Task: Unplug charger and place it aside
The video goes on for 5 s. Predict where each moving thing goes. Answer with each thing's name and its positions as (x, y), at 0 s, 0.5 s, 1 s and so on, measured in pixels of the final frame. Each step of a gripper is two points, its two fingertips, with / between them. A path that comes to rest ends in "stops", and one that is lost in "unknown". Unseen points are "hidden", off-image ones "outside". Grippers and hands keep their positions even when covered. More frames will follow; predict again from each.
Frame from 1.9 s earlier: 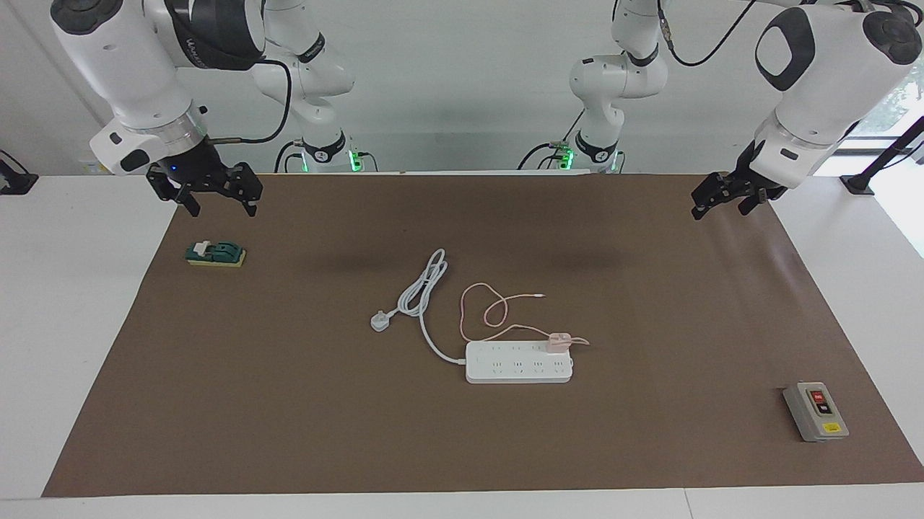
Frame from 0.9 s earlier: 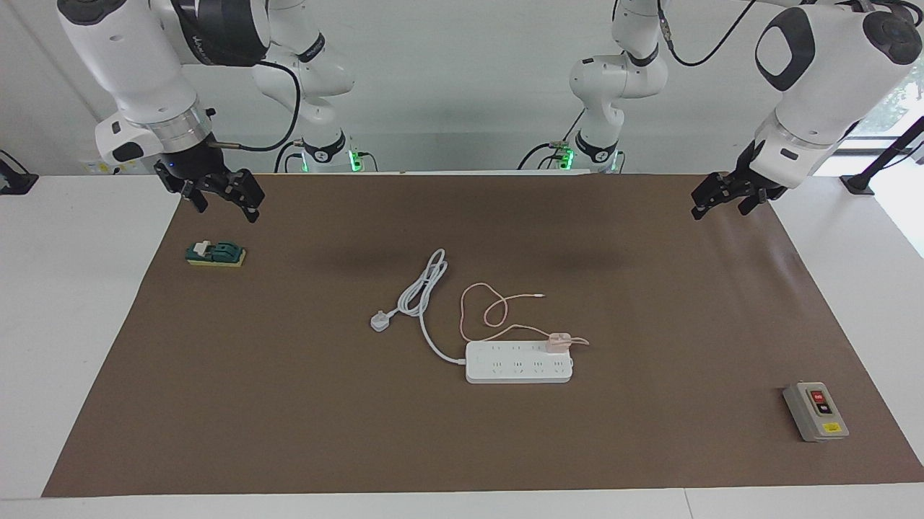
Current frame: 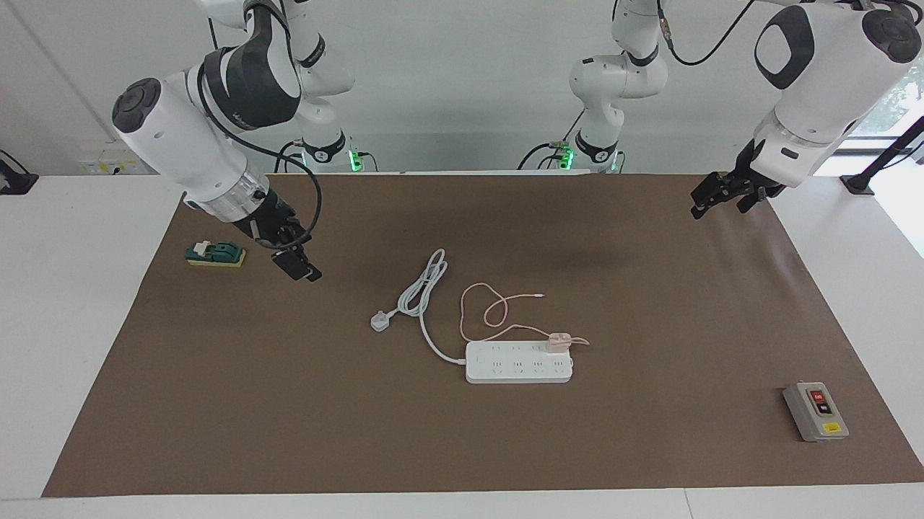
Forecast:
robot's left gripper: (698, 214)/(740, 208) (697, 225)/(728, 205) (662, 291)/(656, 255) (622, 333)/(605, 295) (585, 360)/(571, 322) (574, 364)/(561, 326) (567, 360)/(558, 330) (563, 353)/(560, 340) stops
robot's right gripper: (308, 242)/(317, 276) (382, 266)/(381, 305) (432, 295)/(436, 335) (456, 319)/(461, 360) (473, 333)/(477, 372) (482, 339)/(486, 378) (491, 337)/(495, 376) stops

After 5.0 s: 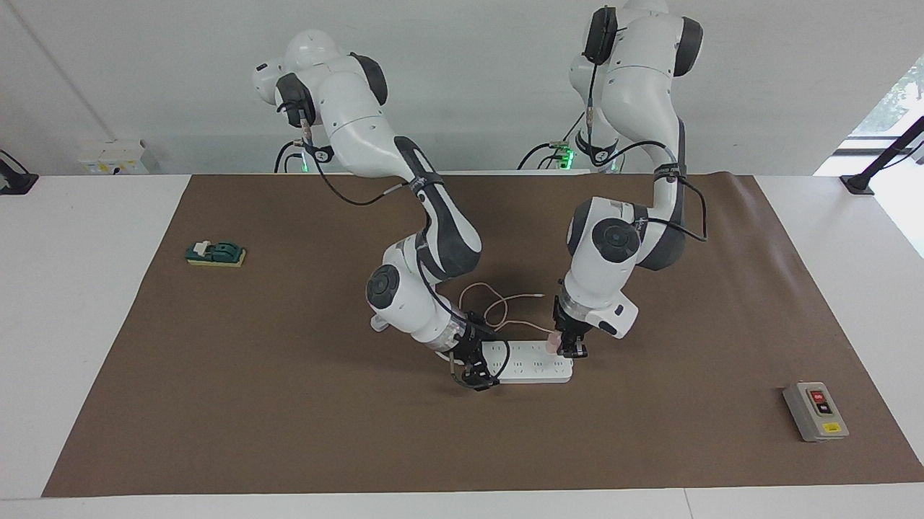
pink charger with cable: (559, 342) (559, 342) (559, 342) (559, 342) (559, 342) (559, 342) (567, 338) (594, 323) (666, 288) (716, 268) (690, 283)
robot's left gripper: (563, 353)/(560, 340) (563, 353)/(560, 340) (563, 353)/(560, 340) (563, 353)/(559, 340) (564, 352)/(560, 340) (564, 352)/(560, 339) (565, 351)/(561, 338) (603, 335)/(598, 322) (673, 297)/(671, 284) (731, 273)/(732, 262) (709, 279)/(712, 261)

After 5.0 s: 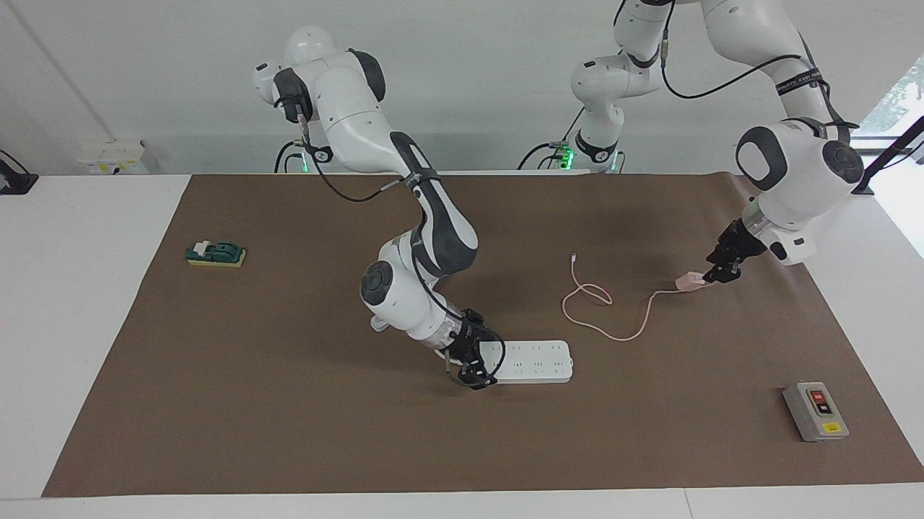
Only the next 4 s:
pink charger with cable: (690, 281) (686, 298) (684, 306) stops
robot's left gripper: (710, 278)/(712, 262) (699, 283)/(715, 257) (721, 275)/(742, 251) (712, 245)/(746, 230) (705, 217)/(745, 209) (695, 212)/(736, 207) (698, 219)/(739, 214) (689, 222)/(732, 219) (690, 223)/(733, 220)
robot's right gripper: (491, 343)/(494, 381) (475, 339)/(475, 380) (439, 313)/(444, 355) (384, 271)/(400, 307) (298, 233)/(331, 254) (219, 210)/(267, 216) (212, 192)/(261, 196) (202, 194)/(251, 199) (193, 197)/(243, 201)

